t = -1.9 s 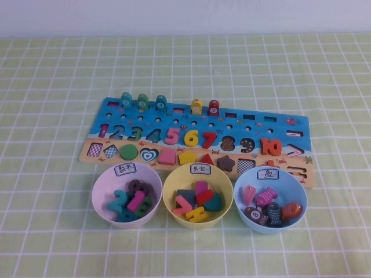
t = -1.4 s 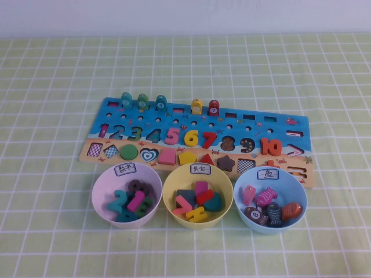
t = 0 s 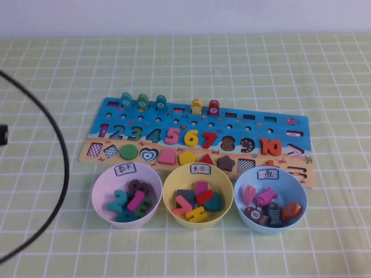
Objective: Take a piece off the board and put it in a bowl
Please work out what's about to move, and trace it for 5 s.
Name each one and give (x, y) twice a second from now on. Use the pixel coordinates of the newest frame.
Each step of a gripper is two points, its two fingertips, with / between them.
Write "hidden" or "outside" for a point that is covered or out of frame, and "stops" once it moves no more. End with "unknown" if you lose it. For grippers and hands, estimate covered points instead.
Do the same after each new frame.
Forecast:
teal wooden fish piece: (126, 100) (126, 100) (126, 100) (126, 100) (126, 100) (126, 100) (126, 100) (126, 100) (126, 100) (126, 99) (125, 91)
robot's left gripper: outside (29, 61)/(29, 61) (100, 55)/(105, 56) (111, 70)/(131, 75) (117, 84)/(136, 88) (112, 89)/(131, 92) (114, 96)/(133, 99) (116, 96)/(134, 99) (120, 97)/(129, 98) (121, 96)/(129, 98) (118, 88)/(126, 90)

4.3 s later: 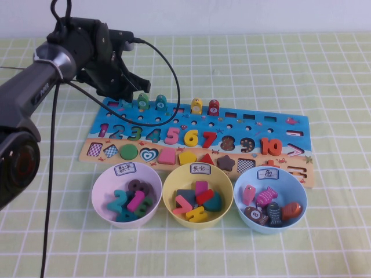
teal wooden fish piece: (126, 100) (125, 98) (124, 79) (137, 76) (206, 140) hidden (267, 202) (263, 207) (257, 213) stops
robot's left gripper: (121, 97)/(128, 98) (120, 95)/(128, 96) (111, 75)/(119, 77) (126, 55)/(135, 59) (197, 129)/(205, 136) (268, 152)/(276, 161) (266, 189)/(272, 197) (262, 180)/(283, 205) (250, 117)/(250, 118) (146, 162)/(146, 162) (78, 222)/(79, 222)

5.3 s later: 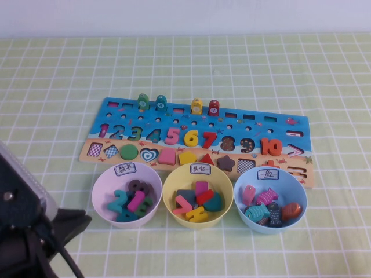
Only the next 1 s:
robot's left gripper: (78, 219)/(79, 219) (51, 222)/(51, 222) outside

